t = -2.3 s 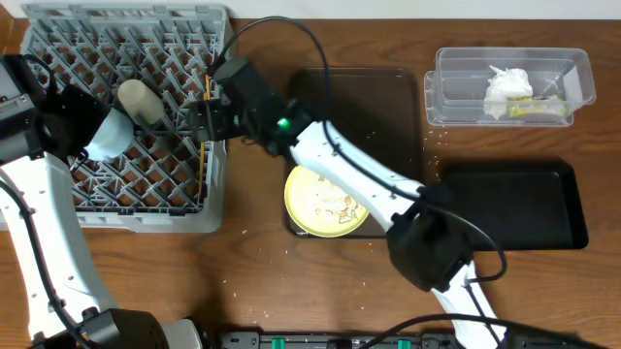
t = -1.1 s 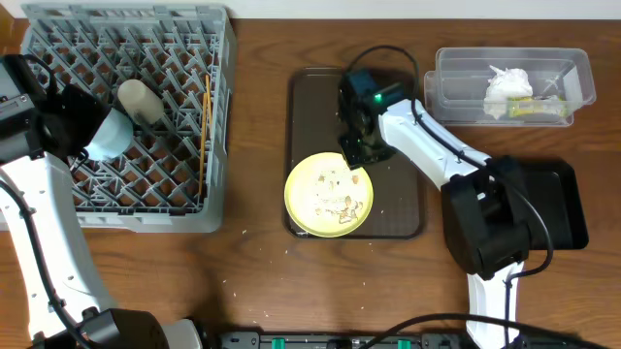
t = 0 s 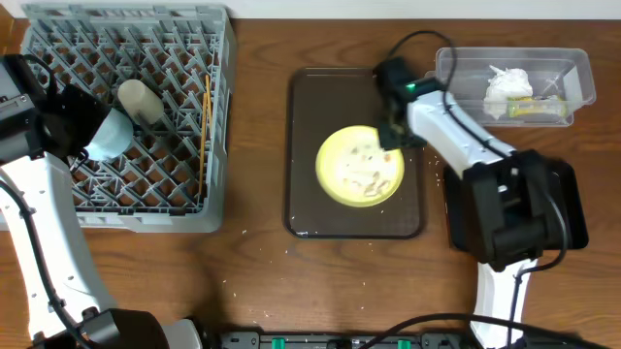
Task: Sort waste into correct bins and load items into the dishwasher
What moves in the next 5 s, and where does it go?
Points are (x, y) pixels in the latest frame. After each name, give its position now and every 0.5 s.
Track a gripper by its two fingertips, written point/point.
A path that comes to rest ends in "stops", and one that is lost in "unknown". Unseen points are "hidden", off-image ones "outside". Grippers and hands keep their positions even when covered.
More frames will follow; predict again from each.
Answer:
yellow plate: (360, 166) (375, 156) (375, 156) (375, 156) (374, 157) (372, 164) (370, 171) (384, 164) (398, 156) (445, 162) (497, 169)
rice and food scraps: (366, 171) (381, 162) (381, 162) (381, 162) (381, 162) (379, 169) (376, 176) (390, 169) (403, 163) (448, 168) (498, 175)
right gripper: (383, 146)/(389, 148) (380, 146)/(387, 137) (332, 163)/(342, 134) (333, 164)/(343, 137) (336, 166)/(343, 143) (335, 164)/(340, 154) (333, 168)/(336, 161) (343, 158)/(347, 152) (354, 148)/(358, 142) (409, 142)/(413, 138) (471, 137)/(476, 135)

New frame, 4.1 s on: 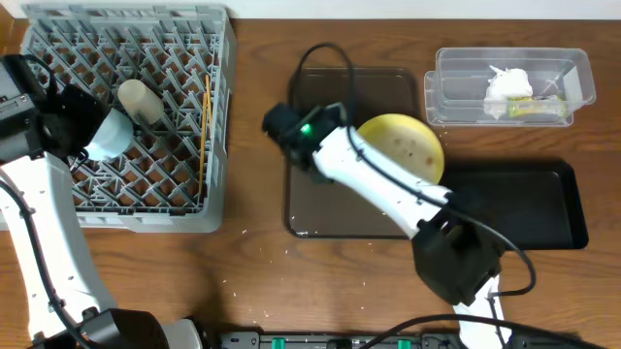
yellow plate: (400, 155) (452, 163) (504, 170) (534, 183) (532, 188) (526, 185) (521, 183) (525, 182) (535, 184) (537, 170) (536, 168)
rice and food scraps: (405, 162) (454, 169) (504, 176) (533, 188) (534, 196) (533, 197) (529, 197) (531, 202) (536, 212) stops
right gripper: (355, 146)/(359, 141) (417, 141)/(422, 138) (479, 136)/(485, 134) (519, 141)/(525, 140) (522, 145)/(528, 143) (518, 142)/(523, 140) (518, 140)/(520, 137) (532, 139)/(529, 134) (552, 141)/(548, 136) (557, 131)/(552, 126) (556, 130)/(551, 124)

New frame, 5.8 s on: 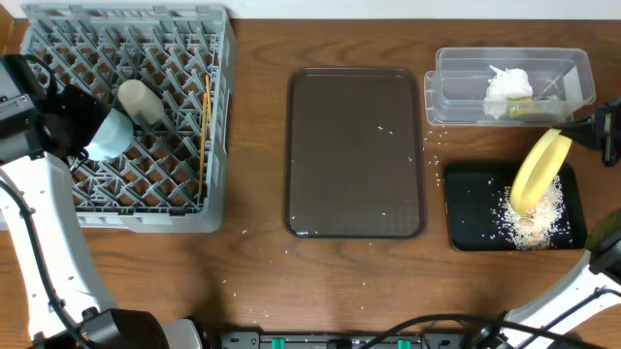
yellow plate: (540, 171) (542, 163) (512, 149) (449, 121) (356, 79) (329, 120) (329, 137) (334, 144) stops
left gripper: (103, 105)/(107, 111) (103, 105)/(107, 111) (103, 105)/(107, 111) (103, 105)/(107, 111) (103, 105)/(107, 111) (103, 105)/(107, 111) (103, 105)/(107, 111) (103, 105)/(107, 111) (103, 105)/(107, 111) (104, 105)/(108, 111) (203, 84)/(209, 98)
right gripper: (559, 133)/(554, 127) (561, 129)/(556, 123) (530, 115)/(526, 110) (457, 93)/(453, 88) (338, 73)/(334, 69) (305, 120)/(305, 112) (298, 139)/(303, 122) (342, 115)/(347, 89) (448, 68)/(450, 46) (551, 73)/(550, 63) (592, 75)/(590, 70)

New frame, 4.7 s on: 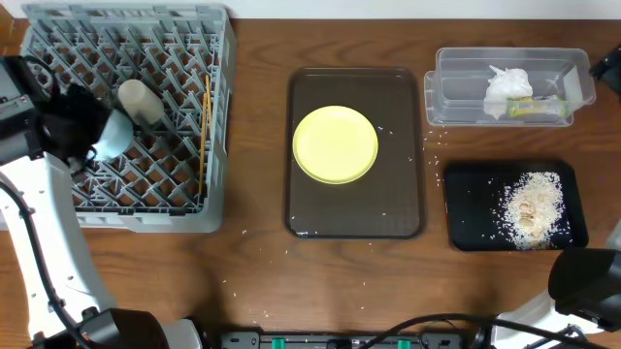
left gripper: (105, 105)/(109, 111) (268, 70)/(276, 89) (318, 110)/(325, 128) (360, 146)/(368, 162) (354, 149)/(362, 167) (350, 152)/(358, 170) (347, 148)/(353, 165) (333, 122)/(333, 144) (333, 107)/(324, 134) (345, 141)/(349, 162) (346, 154)/(355, 171)

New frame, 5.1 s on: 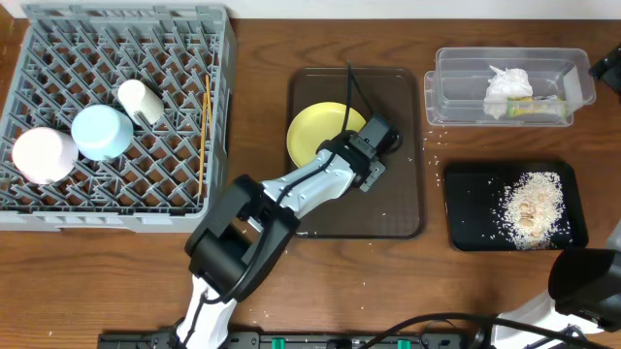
yellow plate: (329, 141) (328, 135) (329, 131) (324, 125) (288, 96) (244, 63) (227, 60) (212, 64) (195, 79) (209, 85) (209, 85)
left gripper: (346, 155)/(355, 172) (346, 153)/(353, 168) (344, 156)/(350, 164) (340, 156)/(345, 160) (299, 126)/(304, 131) (250, 87)/(256, 93) (241, 66)/(246, 72) (221, 46)/(227, 51) (190, 38)/(195, 43) (126, 58)/(134, 70) (152, 119)/(161, 130)

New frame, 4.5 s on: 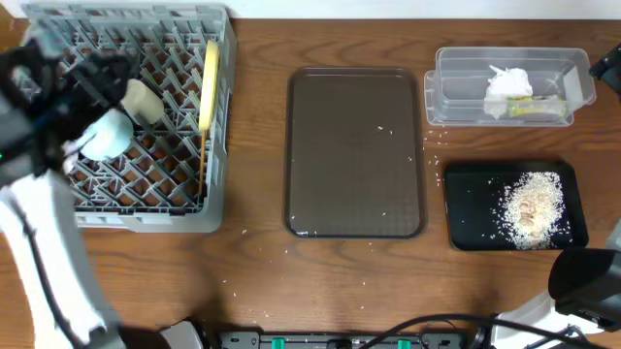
left gripper: (126, 58)/(134, 70) (152, 119)/(161, 130) (177, 181)/(188, 191) (203, 206)/(216, 216) (228, 206)/(248, 216) (246, 204)/(276, 211) (230, 200)/(267, 210) (204, 194)/(251, 207) (187, 195)/(237, 202) (174, 196)/(226, 198) (174, 196)/(226, 198)

